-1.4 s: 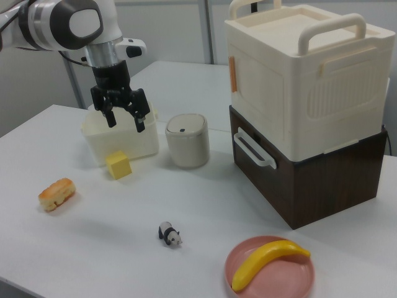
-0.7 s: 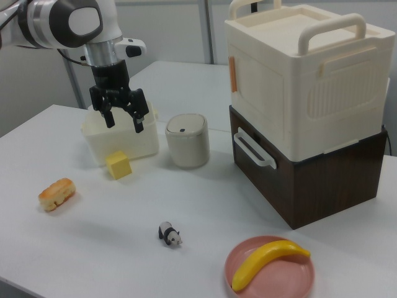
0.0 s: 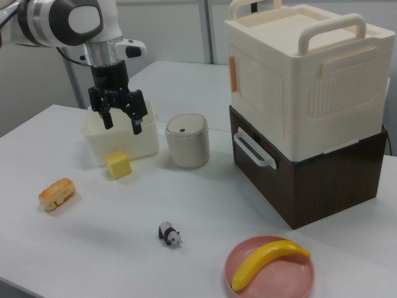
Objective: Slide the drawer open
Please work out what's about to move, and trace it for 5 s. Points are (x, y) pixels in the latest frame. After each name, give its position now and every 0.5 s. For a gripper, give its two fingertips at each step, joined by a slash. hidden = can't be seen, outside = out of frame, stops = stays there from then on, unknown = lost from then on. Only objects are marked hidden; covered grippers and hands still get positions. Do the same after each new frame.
gripper: (137, 133)/(111, 129) (138, 130)/(112, 126) (143, 136)/(114, 133) (143, 136)/(113, 134) (145, 140)/(116, 136) (150, 155)/(131, 146) (177, 161)/(176, 144) (205, 166)/(223, 146) (222, 162)/(248, 143) (236, 164)/(255, 151) (235, 162)/(255, 147)

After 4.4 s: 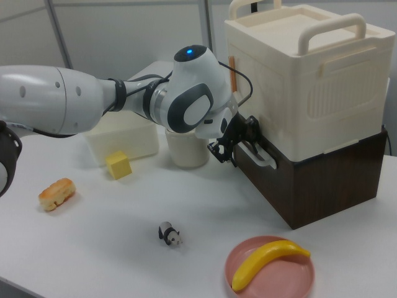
dark wooden drawer with white handle: (290, 140) (291, 140) (292, 140) (292, 140) (292, 140) (278, 146) (264, 151) (254, 155) stops
gripper: (235, 164)/(254, 151) (237, 160)/(255, 147) (235, 157)/(256, 142) (247, 150)/(251, 147) (247, 151)/(250, 149) (239, 154)/(242, 151) (212, 164)/(215, 162) (202, 171)/(212, 163) (174, 164)/(203, 146) (144, 135)/(155, 114) (126, 123)/(111, 112)

